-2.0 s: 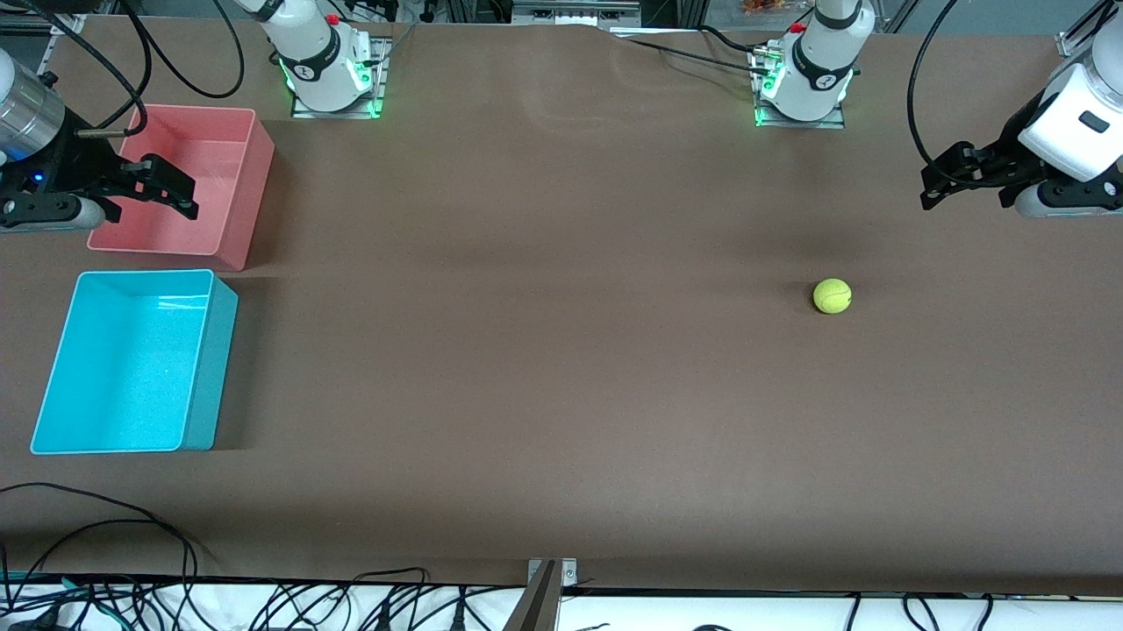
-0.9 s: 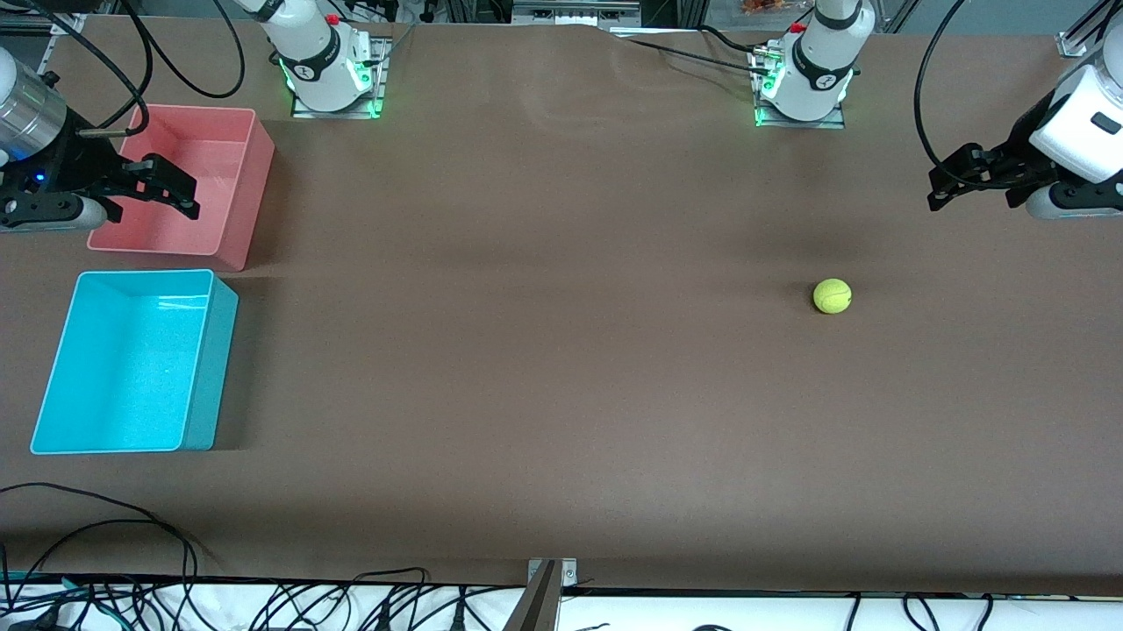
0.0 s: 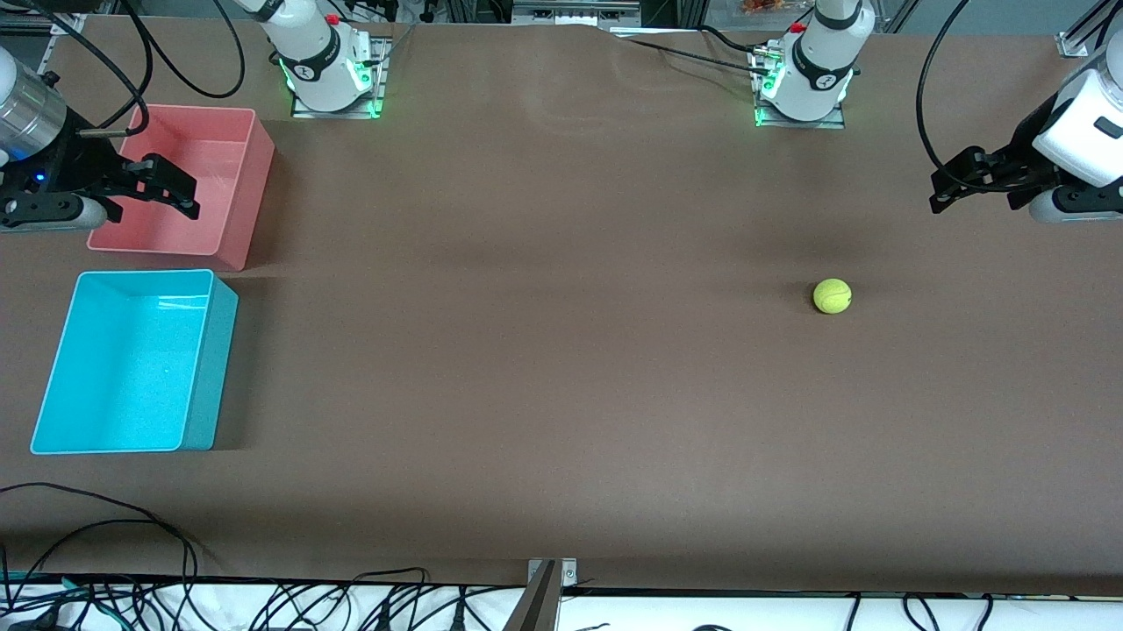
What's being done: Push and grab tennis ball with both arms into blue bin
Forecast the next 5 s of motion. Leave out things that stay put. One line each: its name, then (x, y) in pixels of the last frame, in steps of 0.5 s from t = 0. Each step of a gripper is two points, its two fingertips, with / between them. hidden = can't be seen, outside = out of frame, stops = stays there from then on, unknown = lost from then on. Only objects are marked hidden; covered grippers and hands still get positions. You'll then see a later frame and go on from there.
robot's left gripper: (936, 204)/(1007, 201) (937, 208)/(1007, 204) (940, 212)/(1010, 207) (949, 218)/(991, 217) (962, 219)/(972, 219) (969, 224)/(970, 224) (986, 238)/(987, 238) (960, 270)/(960, 270) (924, 285)/(925, 285) (894, 287)/(894, 288) (883, 291)/(883, 291)

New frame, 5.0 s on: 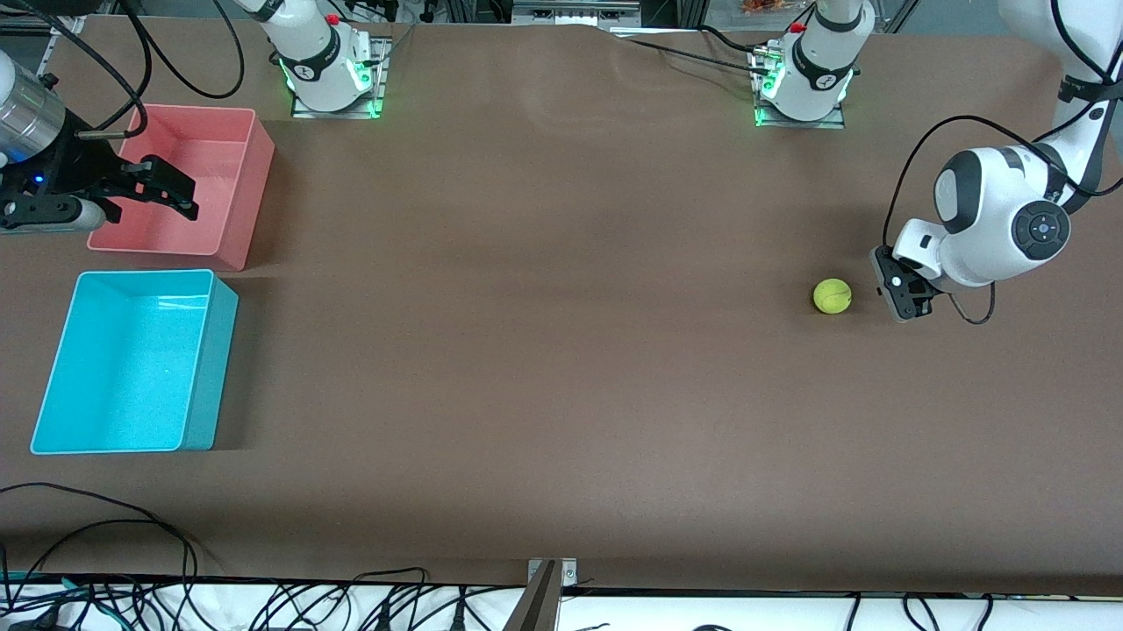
yellow tennis ball: (832, 296) (832, 296) (832, 296) (832, 296) (813, 298) (752, 302) (637, 306) (535, 302) (451, 294) (386, 284) (346, 278)
robot's left gripper: (883, 291)/(883, 291) (871, 295)/(871, 296) (869, 299)/(869, 299) (864, 297)/(864, 298) (843, 298)/(843, 298) (746, 292)/(746, 292) (734, 291)/(734, 292) (736, 294)/(736, 294) (772, 282)/(784, 299) (823, 229)/(867, 267) (891, 188)/(956, 224)
robot's right gripper: (124, 216)/(193, 213) (123, 216)/(193, 213) (123, 216)/(192, 213) (123, 217)/(192, 214) (122, 216)/(191, 214) (122, 216)/(191, 214) (122, 216)/(191, 213) (183, 241)/(246, 235) (214, 238)/(273, 229) (272, 256)/(325, 245) (305, 258)/(351, 248)

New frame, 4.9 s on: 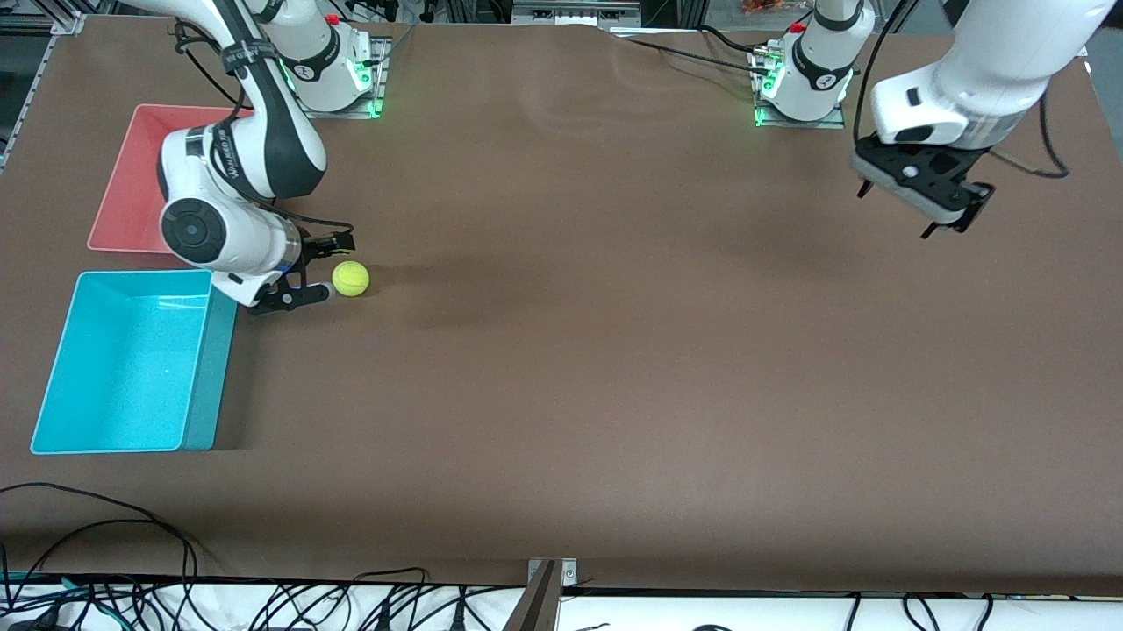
yellow tennis ball: (351, 279) (323, 273) (317, 273) (316, 273) (315, 274) (313, 277) (303, 282) (275, 290) (221, 299) (163, 311) (185, 314)
robot's left gripper: (881, 189)/(943, 225) (911, 182)/(985, 206) (903, 175)/(977, 180) (904, 193)/(977, 196) (903, 190)/(975, 192) (903, 193)/(975, 195) (911, 192)/(984, 193) stops
robot's right gripper: (301, 257)/(348, 247) (309, 269)/(353, 257) (302, 273)/(346, 259) (290, 275)/(334, 261) (281, 271)/(326, 258) (283, 282)/(328, 269) (288, 281)/(319, 272) (256, 292)/(290, 281) (158, 317)/(193, 299) stops

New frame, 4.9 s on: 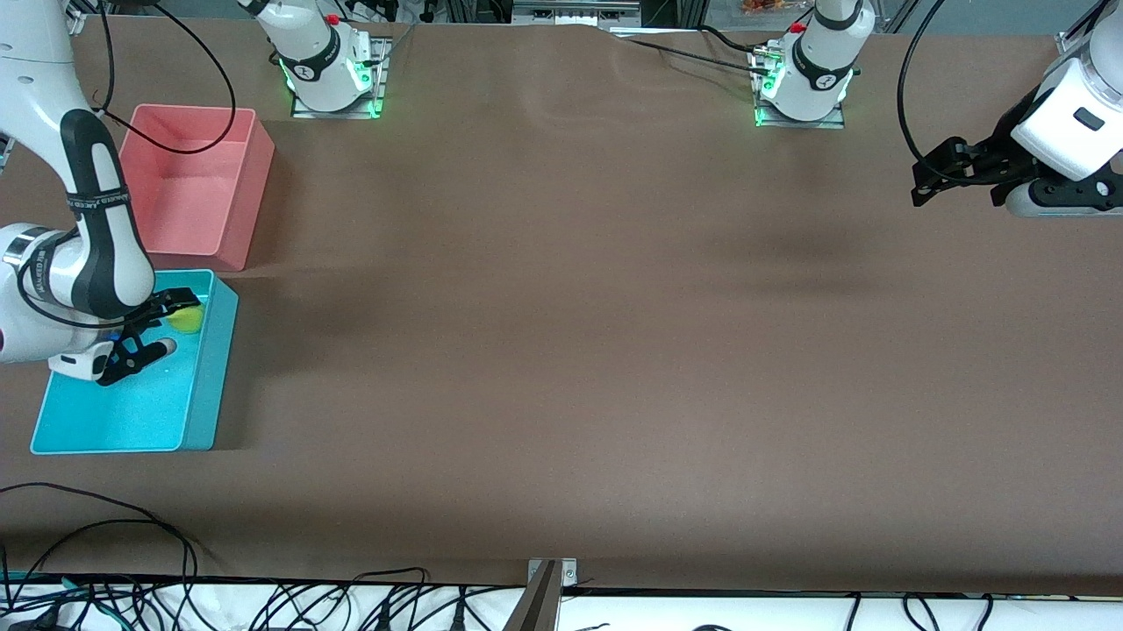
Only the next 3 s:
robot's right gripper: (158, 322)/(197, 300) (143, 309)/(184, 287) (144, 280)/(192, 262) (160, 264)/(220, 259) (127, 207)/(186, 204) (93, 177)/(158, 175) (103, 183)/(167, 180)

